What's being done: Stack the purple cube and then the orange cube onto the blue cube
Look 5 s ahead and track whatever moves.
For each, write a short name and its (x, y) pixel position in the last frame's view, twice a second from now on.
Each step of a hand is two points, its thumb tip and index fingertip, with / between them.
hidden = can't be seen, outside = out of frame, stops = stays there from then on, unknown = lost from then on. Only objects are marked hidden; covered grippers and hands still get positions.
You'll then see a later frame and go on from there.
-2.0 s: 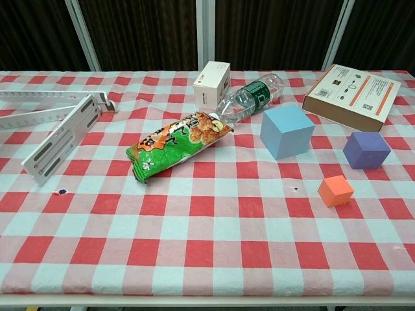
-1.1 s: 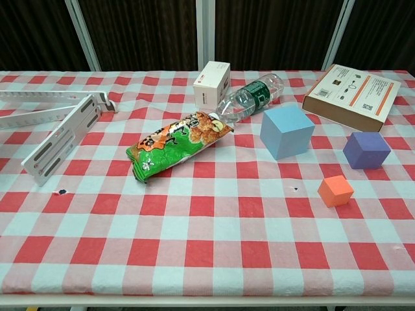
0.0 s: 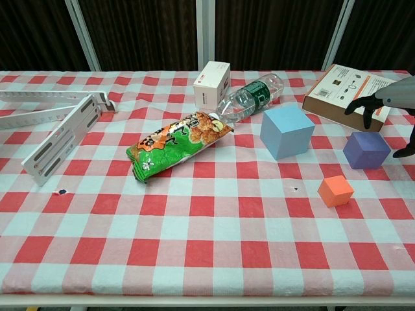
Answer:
purple cube: (366, 150) (366, 150) (368, 150) (350, 112) (318, 89) (301, 94) (297, 100) (296, 105) stops
black and silver robot hand: (394, 155)/(367, 128) (381, 161)/(360, 135) (379, 156)/(368, 134) (361, 116)/(349, 93) (330, 91)/(315, 69) (313, 94)/(296, 76) (310, 100)/(291, 82) (310, 103)/(284, 85) (330, 110)/(296, 89) (374, 128)/(339, 104) (386, 167)/(355, 141)

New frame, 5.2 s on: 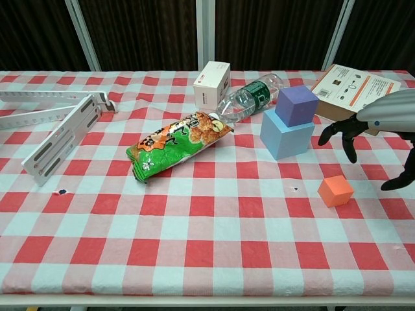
orange cube: (335, 191) (335, 191) (335, 191) (335, 191) (335, 190) (338, 156) (335, 109) (309, 54) (297, 68) (306, 78) (305, 81)
black and silver robot hand: (382, 189)/(354, 162) (363, 196)/(336, 169) (350, 198)/(325, 172) (349, 202)/(328, 177) (344, 200)/(330, 177) (345, 166)/(332, 142) (342, 118)/(328, 93) (315, 61)/(303, 36) (302, 73)/(290, 52) (312, 82)/(298, 63) (310, 86)/(297, 66)

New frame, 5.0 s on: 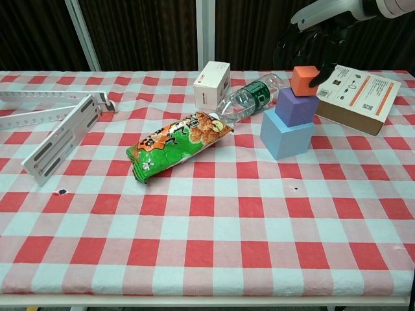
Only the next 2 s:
black and silver robot hand: (310, 86)/(297, 66) (308, 87)/(294, 68) (313, 91)/(290, 73) (347, 29)/(318, 3) outside

